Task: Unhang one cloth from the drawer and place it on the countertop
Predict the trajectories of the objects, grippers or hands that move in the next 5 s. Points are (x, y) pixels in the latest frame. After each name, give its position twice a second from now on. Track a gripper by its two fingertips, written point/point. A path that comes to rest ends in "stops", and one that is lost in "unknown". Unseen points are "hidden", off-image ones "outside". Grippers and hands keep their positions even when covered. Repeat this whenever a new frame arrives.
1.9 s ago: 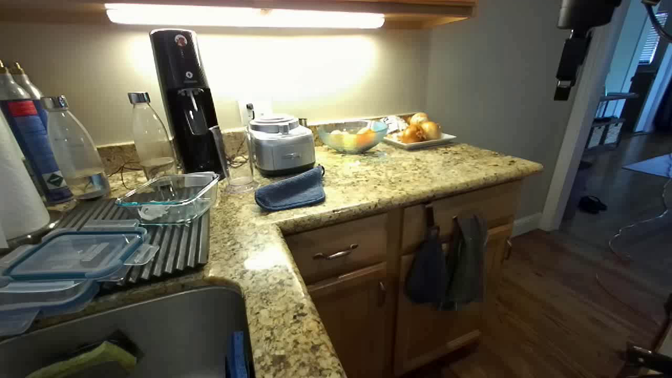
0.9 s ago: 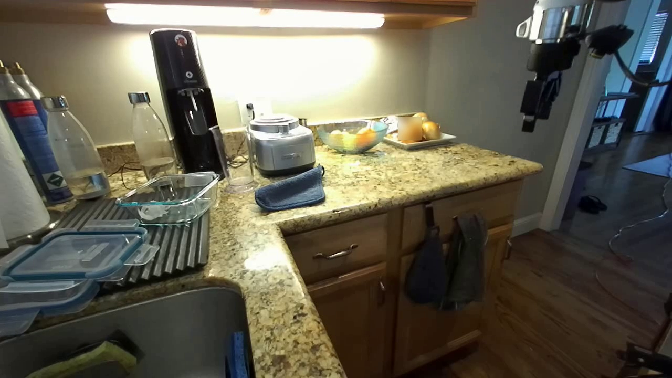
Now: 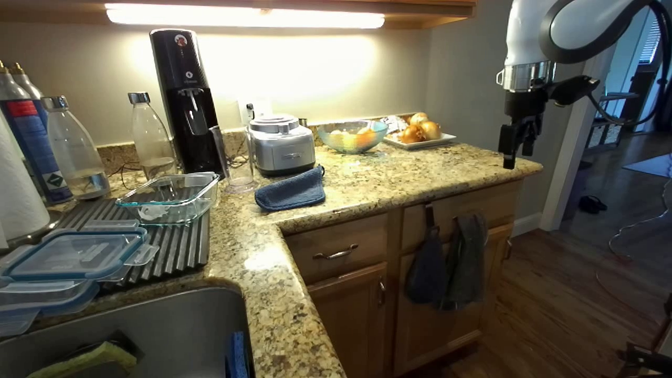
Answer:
gripper: (526, 155)/(509, 167) (512, 176)/(493, 187) (505, 203)/(485, 212) (503, 217)/(481, 225) (501, 217)/(480, 225) (487, 232)/(467, 241) (466, 236)/(446, 244) (453, 234)/(433, 242) (446, 236)/(426, 244) (445, 240)/(425, 248) (442, 244)/(425, 251)

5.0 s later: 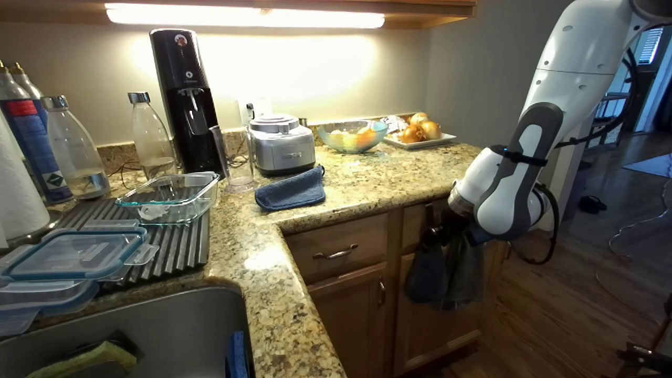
dark blue pot holder cloth: (426, 272) (423, 274) (424, 274) (419, 269) (425, 266) (437, 266) (455, 266) (451, 240) (453, 210) (453, 182) (445, 163)
gripper: (442, 244)/(425, 251) (435, 248)/(428, 250) (431, 247)/(428, 248) (430, 242)/(427, 243) (436, 235)/(434, 236) (452, 237)/(450, 238) (471, 237)/(469, 238) (470, 213)/(467, 214) (468, 180)/(466, 181) (467, 146)/(465, 146) (459, 132)/(457, 133)

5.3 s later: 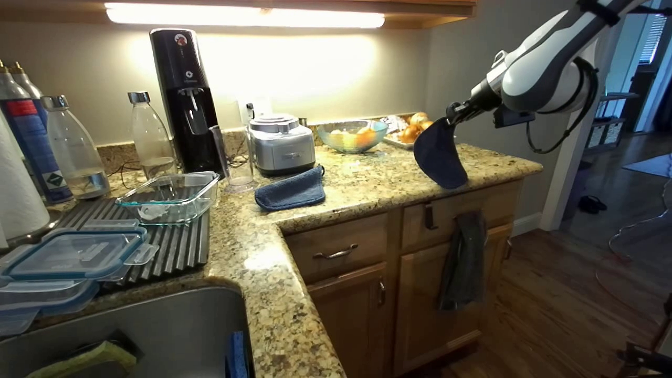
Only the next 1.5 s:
dark blue pot holder cloth: (439, 155) (425, 164) (425, 168) (425, 170)
gripper: (448, 127)/(445, 127) (427, 143)/(424, 144) (430, 155)/(417, 160) (437, 149)/(418, 156)

